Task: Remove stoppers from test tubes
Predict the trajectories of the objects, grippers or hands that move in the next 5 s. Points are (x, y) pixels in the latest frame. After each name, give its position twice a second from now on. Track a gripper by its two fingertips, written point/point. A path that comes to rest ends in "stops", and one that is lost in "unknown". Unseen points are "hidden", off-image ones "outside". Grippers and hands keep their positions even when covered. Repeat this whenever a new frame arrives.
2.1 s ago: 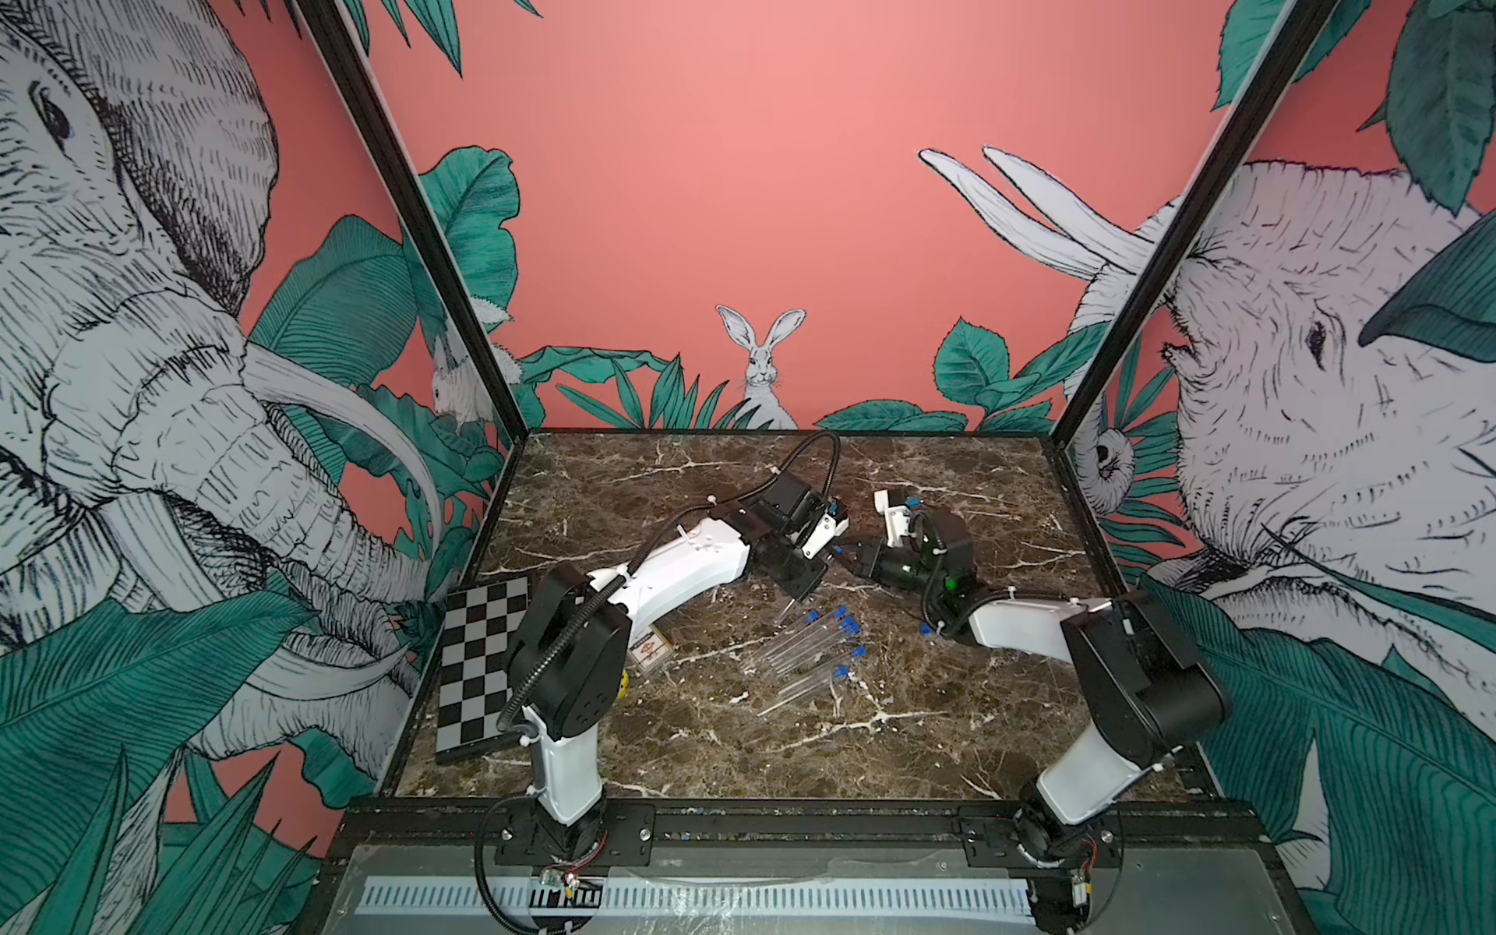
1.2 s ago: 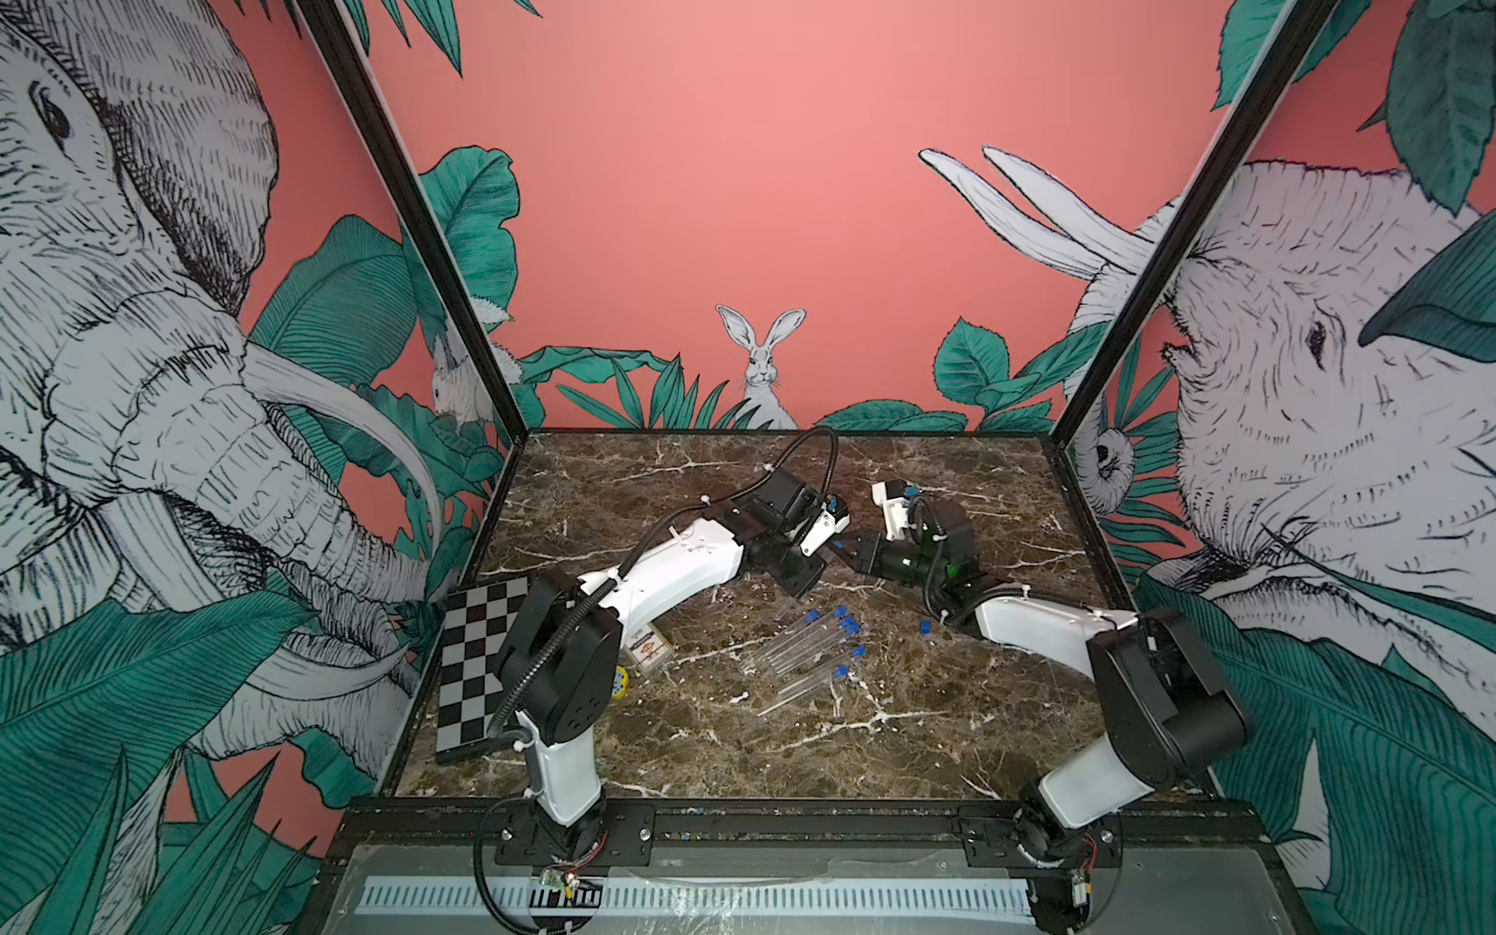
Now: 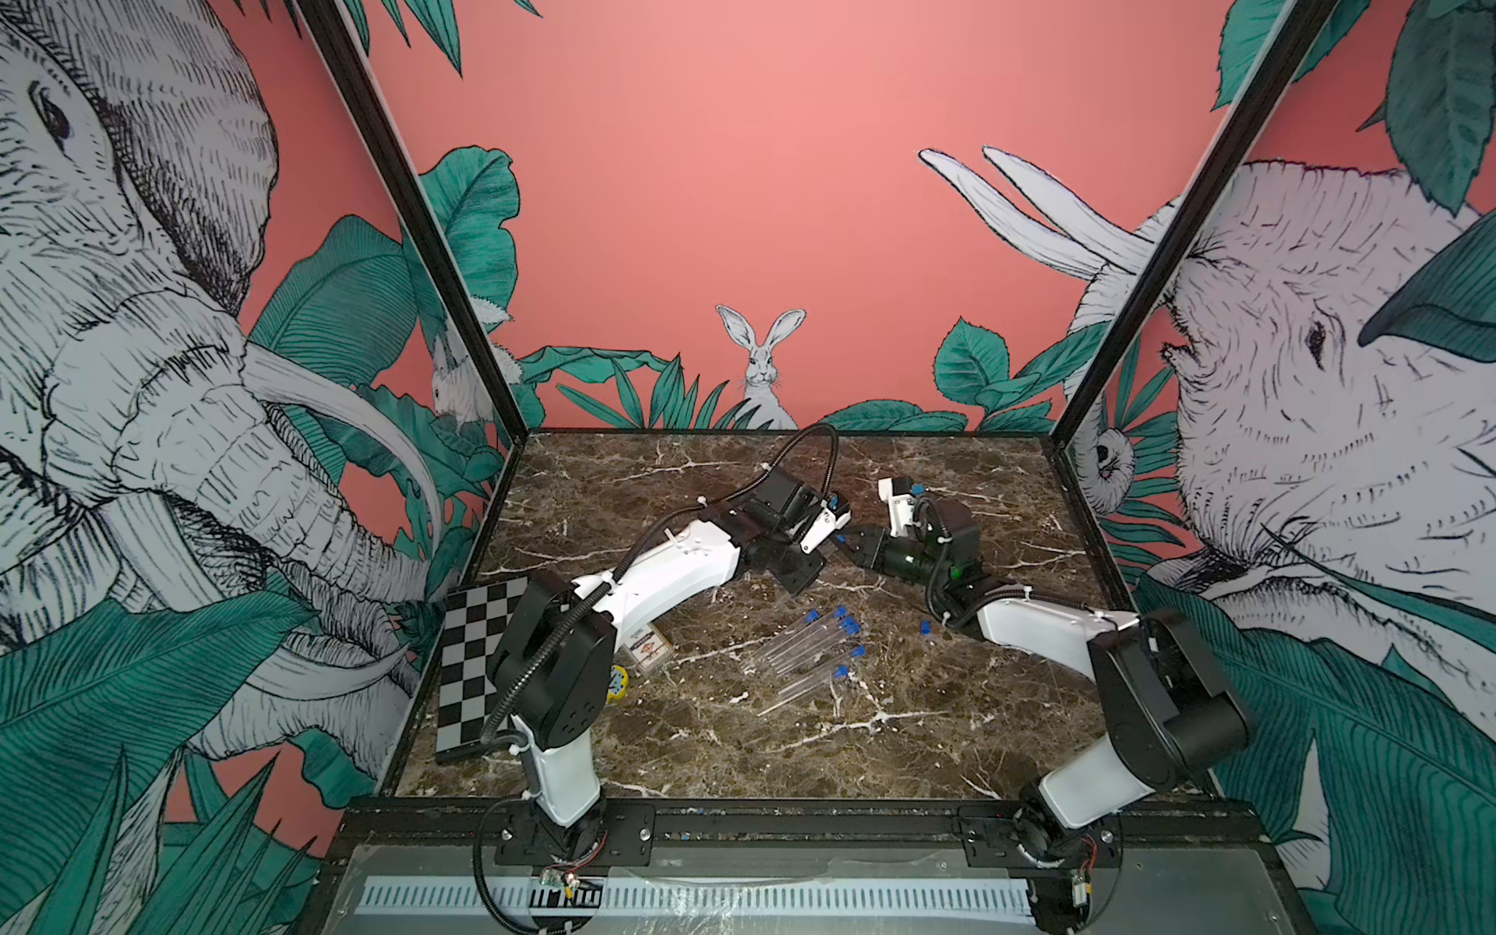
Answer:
clear test tube: (797, 580) (771, 591) (745, 580) stops
blue stopper: (839, 540) (859, 529) (870, 547) hidden hidden hidden hidden hidden hidden (923, 615) (923, 615)
left gripper: (788, 584)/(795, 591) (766, 591)/(773, 598) (750, 570)/(757, 577) (750, 568)/(760, 575) (751, 570)/(765, 579) (752, 566)/(769, 576) (763, 580)/(779, 589) (773, 592)/(789, 602) (782, 605)/(796, 614) (778, 619)/(792, 629) (776, 628)/(790, 637)
right gripper: (837, 535)/(839, 545) (852, 522)/(855, 531) (866, 546)/(869, 555) (887, 565)/(889, 574) (902, 583)/(905, 592) (900, 595)/(905, 602) (900, 602)/(905, 609) (902, 601)/(907, 609) (904, 593)/(909, 604) (894, 583)/(900, 600) (889, 580)/(894, 597)

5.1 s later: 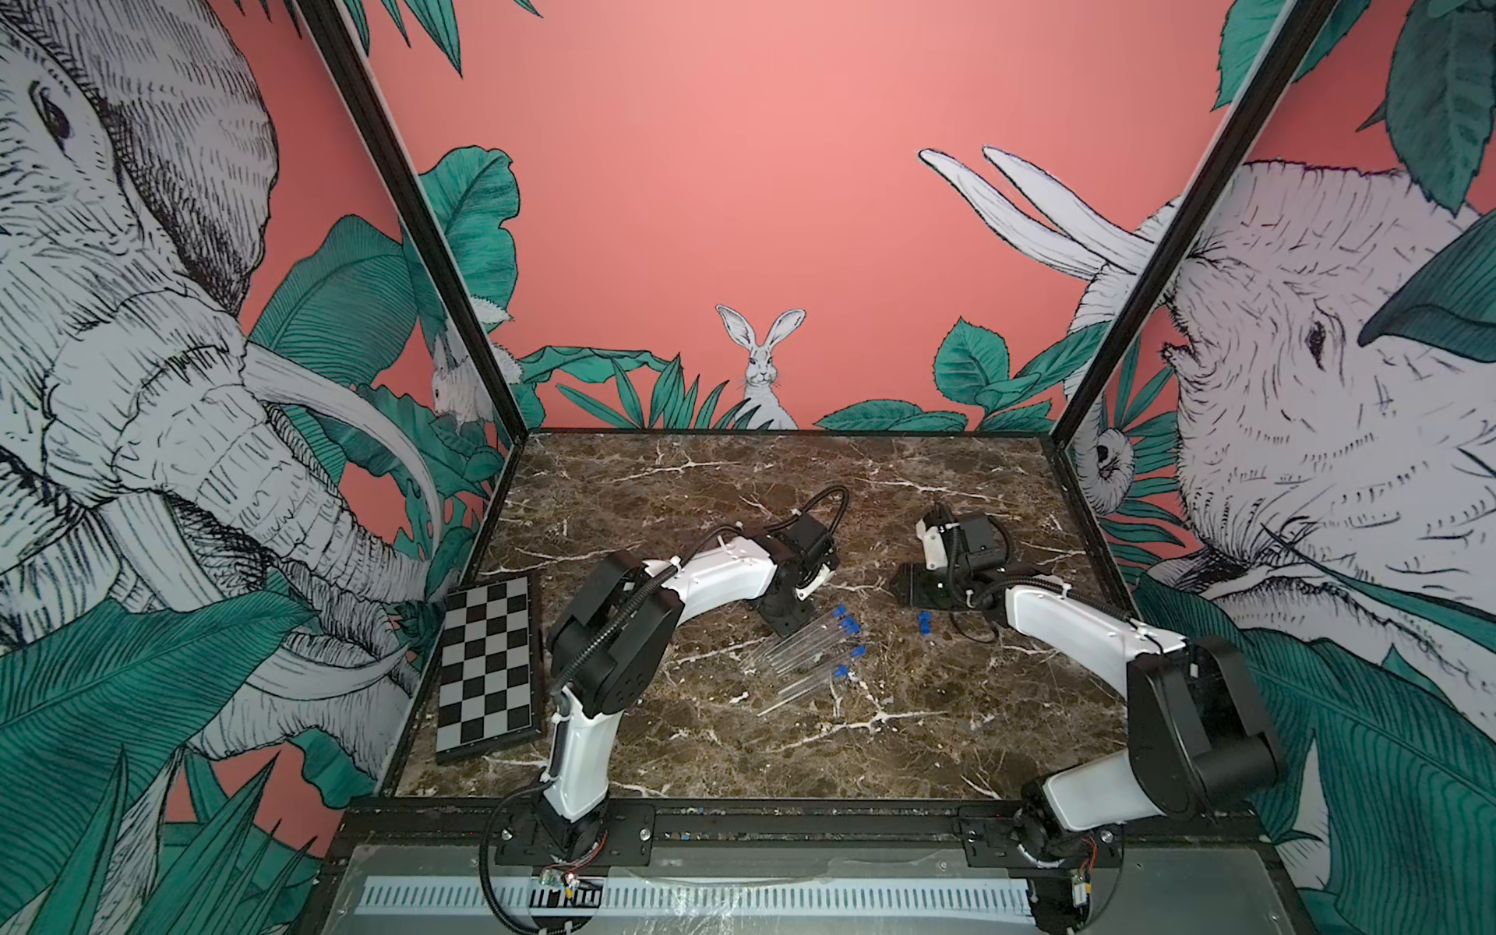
clear test tube: (776, 640) (776, 640) (774, 633) (783, 601) (792, 596) stops
left gripper: (776, 629)/(790, 638) (778, 636)/(785, 643) (776, 626)/(783, 633) (778, 598)/(785, 605) (788, 591)/(795, 598) stops
right gripper: (888, 580)/(893, 596) (888, 580)/(893, 596) (879, 575)/(884, 591) (849, 561)/(856, 577) (827, 556)/(834, 573) (826, 550)/(831, 567) stops

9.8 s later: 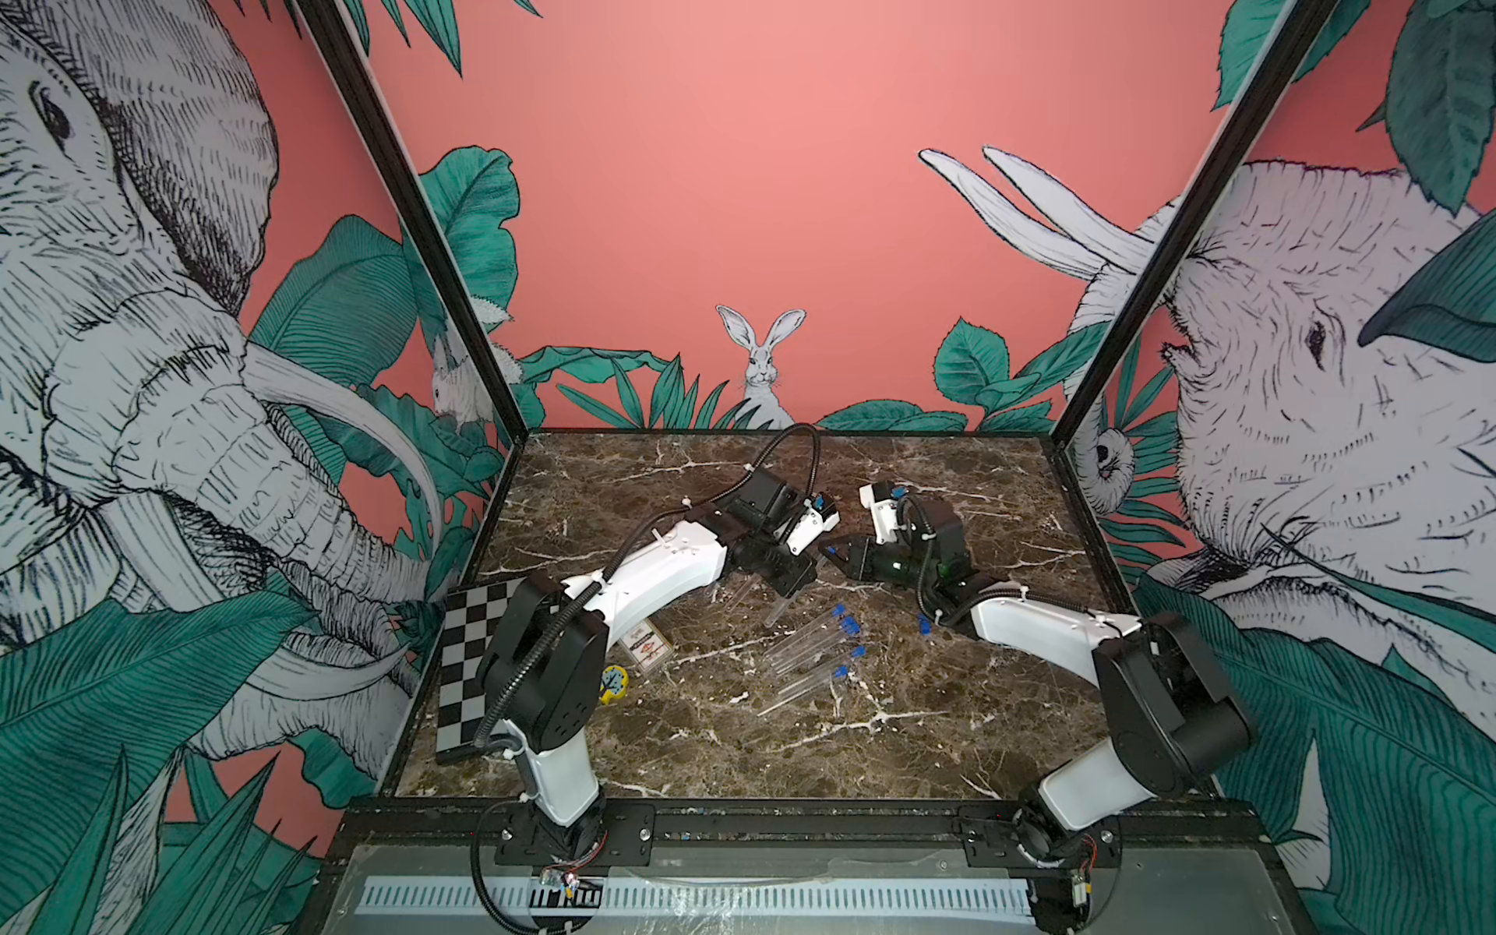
clear test tube: (792, 591) (795, 591) (795, 589) (792, 589) (780, 588) (767, 587) (760, 590) stops
blue stopper: (823, 554) (829, 552) (837, 552) (842, 552) (859, 554) (875, 556) hidden hidden hidden hidden hidden
right gripper: (820, 549)/(823, 559) (827, 547)/(829, 556) (833, 547)/(835, 556) (838, 547)/(840, 557) (854, 549)/(856, 558) (870, 551)/(872, 560) (889, 568)/(892, 577) (901, 589)/(905, 597) stops

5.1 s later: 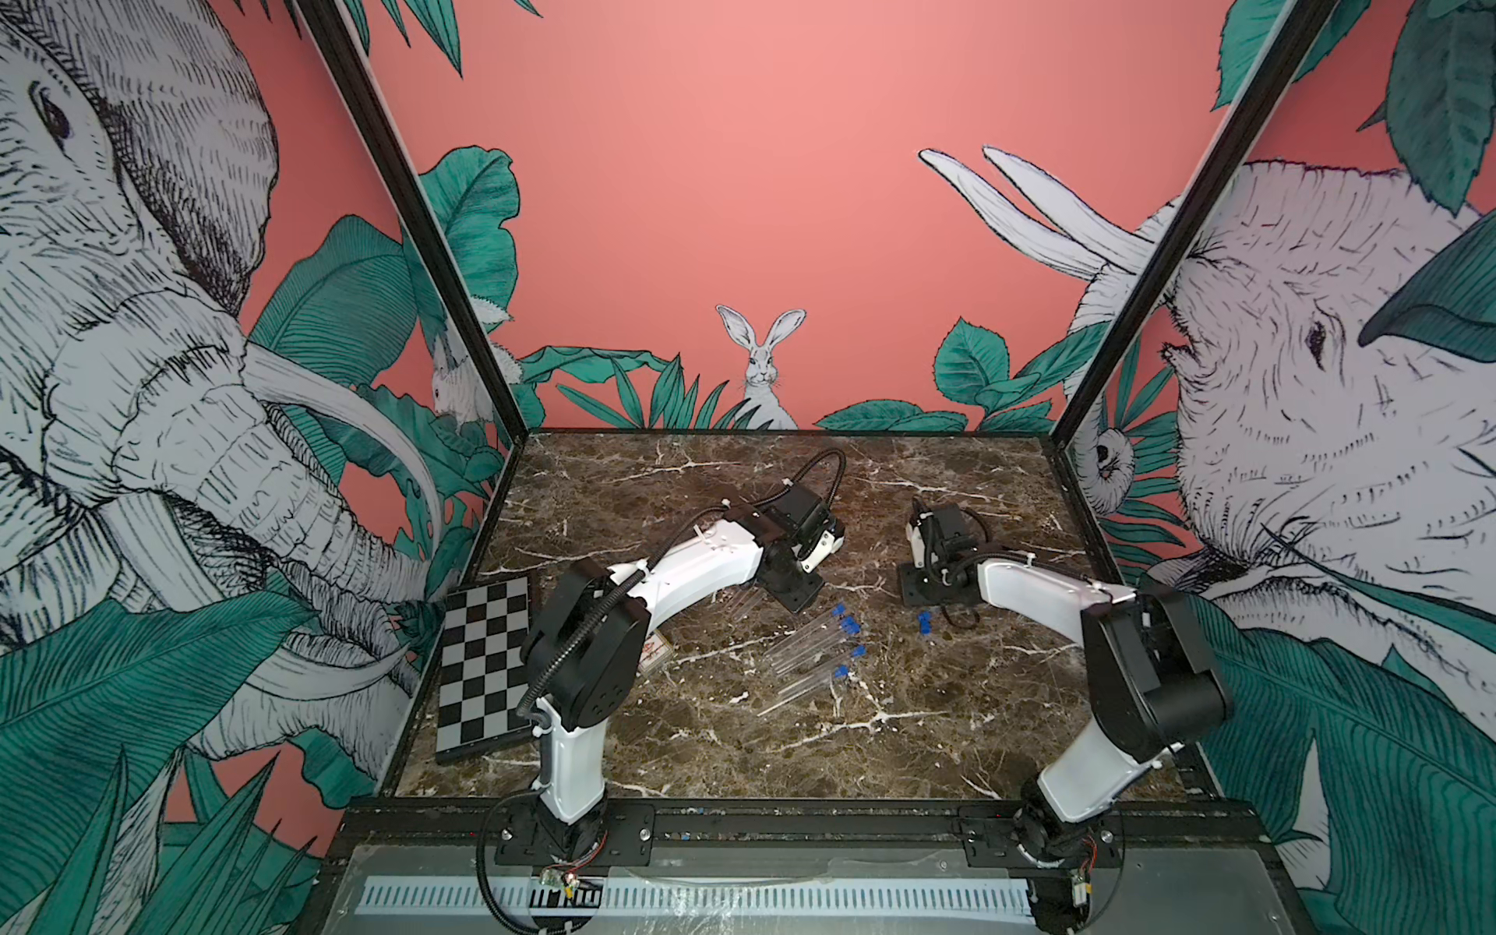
blue stopper: hidden (907, 568) hidden hidden hidden hidden (923, 610) stops
clear test tube: (799, 638) (799, 638) (799, 638) (797, 635) (795, 632) (800, 623) (811, 608) stops
blue stopper: (841, 610) (841, 610) (841, 610) (836, 606) (831, 601) (835, 592) (844, 575) stops
right gripper: (902, 596)/(907, 605) (898, 589)/(905, 605) (886, 582)/(891, 598) (883, 581)/(887, 597) (879, 580)/(884, 596) (865, 572)/(870, 588) (846, 561)/(853, 577) stops

